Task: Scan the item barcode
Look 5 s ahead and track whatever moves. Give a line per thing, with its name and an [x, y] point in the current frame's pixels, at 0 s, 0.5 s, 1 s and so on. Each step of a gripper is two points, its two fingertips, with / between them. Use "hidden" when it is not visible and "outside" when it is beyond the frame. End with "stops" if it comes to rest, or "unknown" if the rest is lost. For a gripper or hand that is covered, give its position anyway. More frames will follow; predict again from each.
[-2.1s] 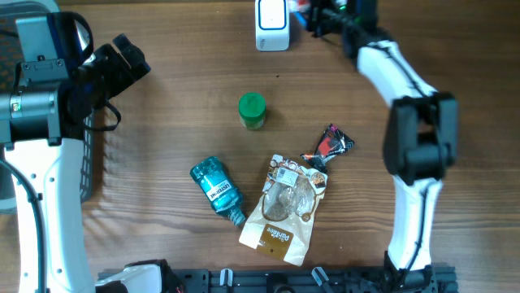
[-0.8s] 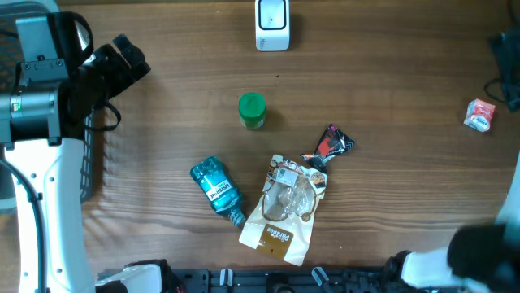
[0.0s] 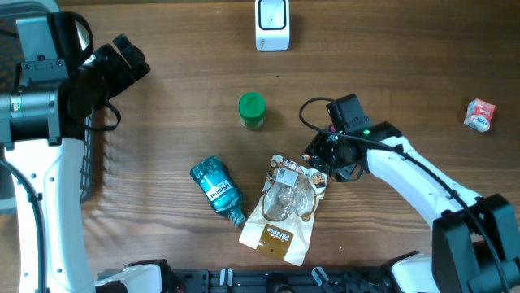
black and red snack packet: [329, 147] [326, 145] [324, 142] [321, 140] [320, 138] [319, 136] [314, 132] [305, 122] [284, 119] [293, 120] [322, 118]
right gripper: [312, 146]/[328, 166] [312, 143]/[324, 160] [311, 139]/[319, 154] [311, 141]/[315, 149] [311, 139]/[315, 146] [311, 137]/[314, 143] [307, 131]/[310, 137] [304, 117]/[306, 123] [287, 111]/[288, 117] [299, 114]/[299, 119] [330, 116]/[330, 121]

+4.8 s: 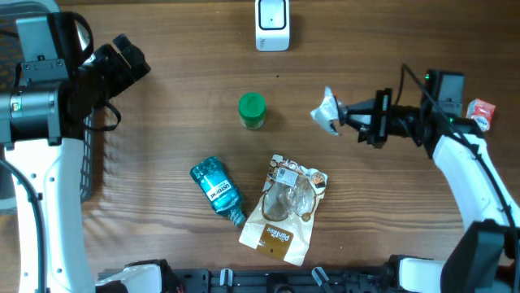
black and red snack packet: [327, 112] [313, 127] [311, 130] [313, 133] [308, 125] [292, 100] [278, 75] [266, 47] [253, 19] [252, 12] [252, 13]
right gripper: [336, 110]/[336, 116] [319, 126]/[319, 130] [315, 127]/[315, 131] [315, 129]/[315, 133] [310, 121]/[310, 126] [297, 100]/[297, 104] [284, 76]/[284, 81] [271, 48]/[271, 52] [258, 19]/[257, 23] [256, 12]/[256, 16] [256, 13]/[255, 17]

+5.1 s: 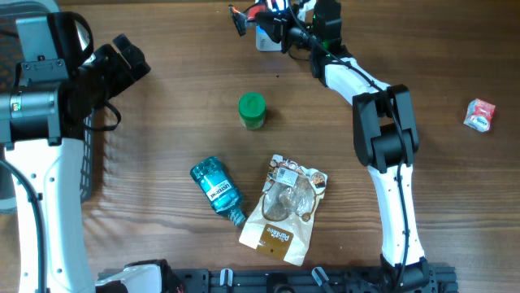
black and red snack packet: [252, 13] [265, 42] [274, 67] [278, 79] [277, 80] [278, 79] [292, 84] [369, 97] [461, 119] [491, 129] [491, 128]
green-lidded jar: [252, 111] [252, 111] [252, 111] [252, 111] [252, 111] [237, 117] stops
right gripper: [256, 13]/[255, 17] [275, 16]/[283, 28] [290, 28]/[310, 48] [288, 51]/[313, 77] [266, 73]/[281, 97] [271, 78]/[280, 94] [286, 85]/[294, 94] [362, 94]/[370, 100] [453, 109]/[461, 115] [401, 87]/[419, 97] [280, 81]/[304, 97]

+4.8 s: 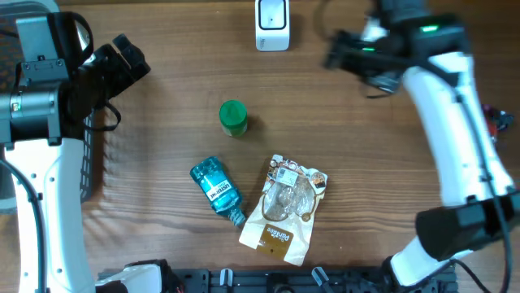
green-lidded jar: [233, 118] [233, 118] [233, 118] [233, 118] [233, 118] [237, 120] [250, 124] [264, 124] [288, 110] [308, 103] hidden
right gripper: [328, 60]/[356, 75] [225, 106]/[245, 122] [218, 116]/[239, 133] [216, 120]/[236, 136] [218, 121]/[237, 137] [223, 123]/[243, 136] [236, 128]/[260, 132] [250, 128]/[277, 125] [274, 106]/[302, 112] [294, 92]/[324, 109] [285, 53]/[306, 68]

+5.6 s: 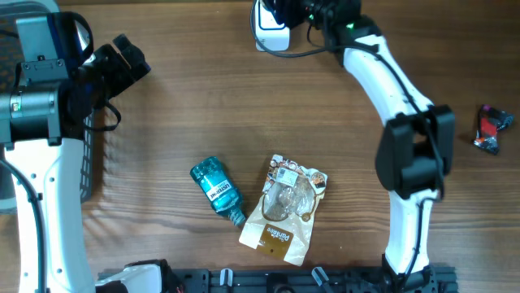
green-lidded jar: hidden hidden hidden [262, 2] hidden hidden hidden [485, 91] [491, 90] stops
right gripper: [270, 2]/[281, 11] [264, 3]/[277, 8] [258, 4]/[273, 4] [254, 4]/[271, 1] outside outside outside [482, 69]/[499, 89] [460, 61]/[475, 82] [307, 133]/[303, 152] [298, 175]/[294, 185]

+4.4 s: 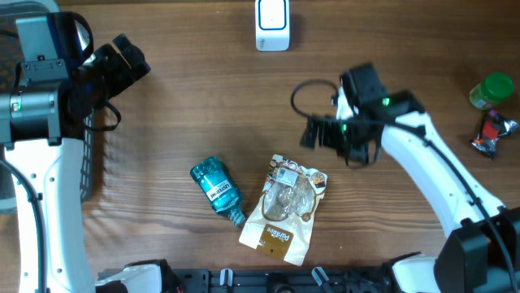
beige and brown food pouch: [284, 209] [284, 209] [284, 209] [284, 209] [275, 216] [271, 222] [270, 216] [269, 209] [266, 163] [264, 146] [261, 139]
right gripper: [309, 124]/[305, 145] [298, 171]/[295, 181] [295, 194]/[292, 202] [290, 202]/[288, 209] [278, 218]/[276, 225] [267, 230]/[266, 236] [269, 226]/[268, 232] [270, 222]/[270, 227] [266, 185]/[266, 190] [263, 173]/[263, 177] [262, 168]/[262, 173]

